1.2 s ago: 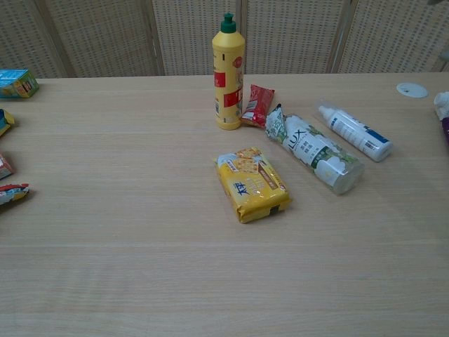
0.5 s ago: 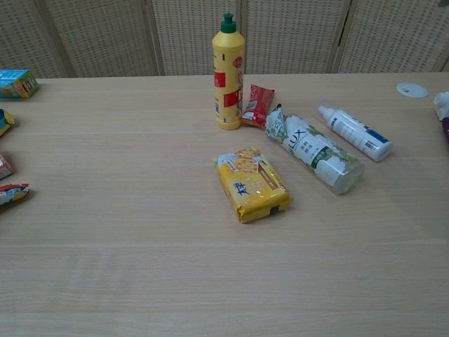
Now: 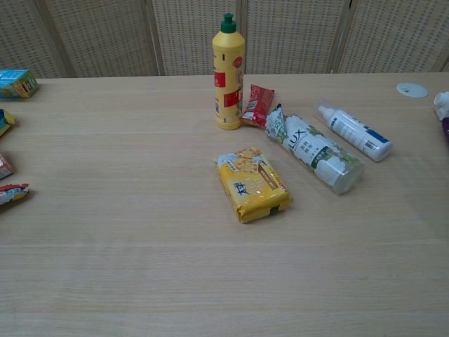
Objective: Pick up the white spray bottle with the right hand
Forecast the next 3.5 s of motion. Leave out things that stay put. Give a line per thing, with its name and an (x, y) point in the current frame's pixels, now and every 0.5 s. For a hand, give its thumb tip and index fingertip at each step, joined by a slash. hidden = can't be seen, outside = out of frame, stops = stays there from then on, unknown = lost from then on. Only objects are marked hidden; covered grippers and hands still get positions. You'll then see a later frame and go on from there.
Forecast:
white spray bottle: (355, 131) (355, 131) (355, 131) (355, 131) (356, 130) (358, 123) (364, 110) (389, 69)
right five-fingered robot hand: outside (394, 127)/(373, 76) (357, 143)/(341, 99) (360, 146)/(347, 106) (370, 147)/(360, 116) (377, 138)/(369, 114) (385, 118)/(379, 98) (413, 60)/(409, 36)

